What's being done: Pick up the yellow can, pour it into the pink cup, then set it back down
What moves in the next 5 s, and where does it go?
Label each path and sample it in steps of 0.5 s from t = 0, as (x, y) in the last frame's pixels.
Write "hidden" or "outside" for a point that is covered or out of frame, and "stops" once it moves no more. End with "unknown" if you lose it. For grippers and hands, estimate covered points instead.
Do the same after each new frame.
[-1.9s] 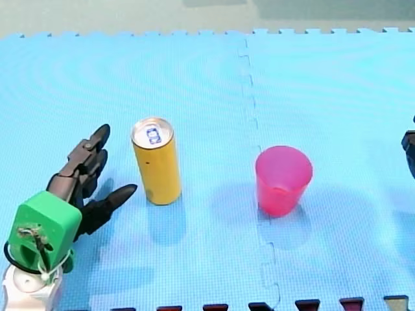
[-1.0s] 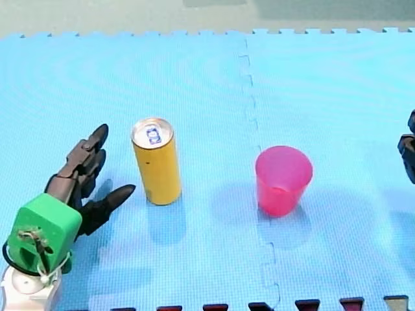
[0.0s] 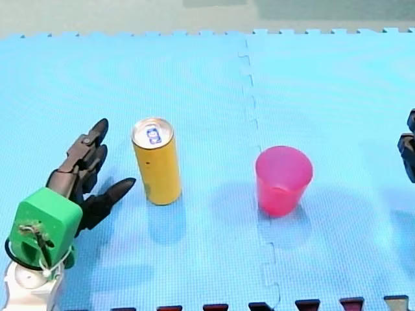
robot's left hand: (119, 159) (124, 141) (129, 143) (135, 150) (140, 156) (147, 162) (150, 163) (147, 159) (148, 152) (159, 152) (164, 154)

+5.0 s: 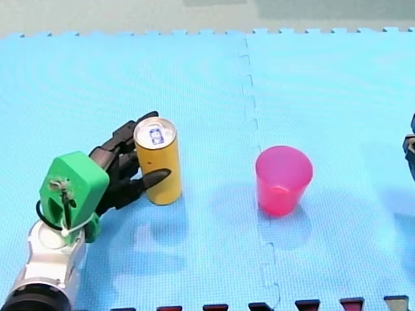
robot's left hand: (164, 154) (165, 154) (163, 153) (153, 155) (144, 152) (149, 154) (158, 158) (158, 159) (153, 156) (145, 151) (134, 160)
robot's right hand: (408, 161) (409, 165) (410, 166) (411, 165) (412, 163) (413, 162) (414, 162) (414, 163) outside stops

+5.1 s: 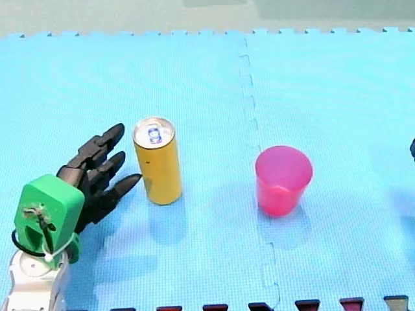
robot's left hand: (134, 161) (135, 167) (135, 171) (136, 172) (136, 172) (143, 165) (147, 156) (155, 152) (159, 150) stops

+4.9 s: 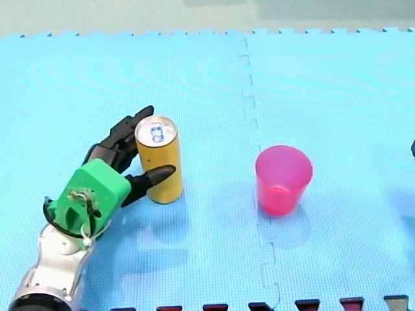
yellow can: (160, 159) (159, 159) (159, 159) (160, 159) (163, 159) (161, 153) (157, 152) (155, 134) (165, 110) (179, 110) (191, 114)
robot's left hand: (161, 148) (154, 152) (155, 144) (161, 143) (172, 146) (174, 145) (172, 149) (164, 134) (180, 105) (193, 104) (204, 112)
robot's right hand: outside outside outside outside outside outside outside outside (412, 168) (406, 167) (405, 168)

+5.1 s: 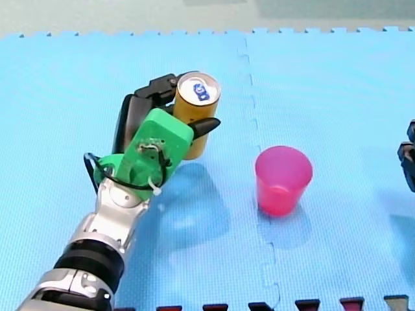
yellow can: (194, 115) (205, 114) (218, 112) (235, 110) (240, 109) (233, 110) (225, 110) (224, 109) (222, 105) (222, 102) (216, 107)
robot's left hand: (207, 111) (219, 110) (233, 112) (252, 112) (260, 114) (250, 115) (240, 113) (240, 112) (237, 114) (238, 114) (230, 108)
robot's right hand: (405, 169) (402, 169) (400, 169) stops

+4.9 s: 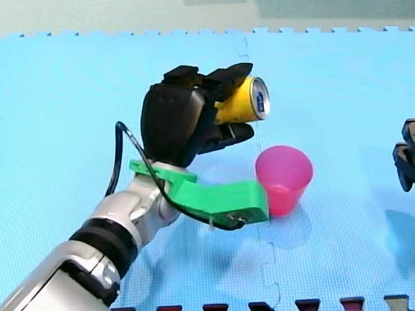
yellow can: (219, 104) (207, 114) (188, 131) (185, 134) (175, 135) (157, 138) (144, 149) (143, 158) (148, 161) (154, 162) (158, 165)
robot's left hand: (235, 109) (221, 111) (200, 124) (197, 124) (181, 115) (171, 128) (152, 139) (152, 142) (158, 147) (164, 149) (175, 156)
robot's right hand: (398, 167) (400, 168) (403, 168) (405, 168) (407, 168) (410, 167) outside outside outside stops

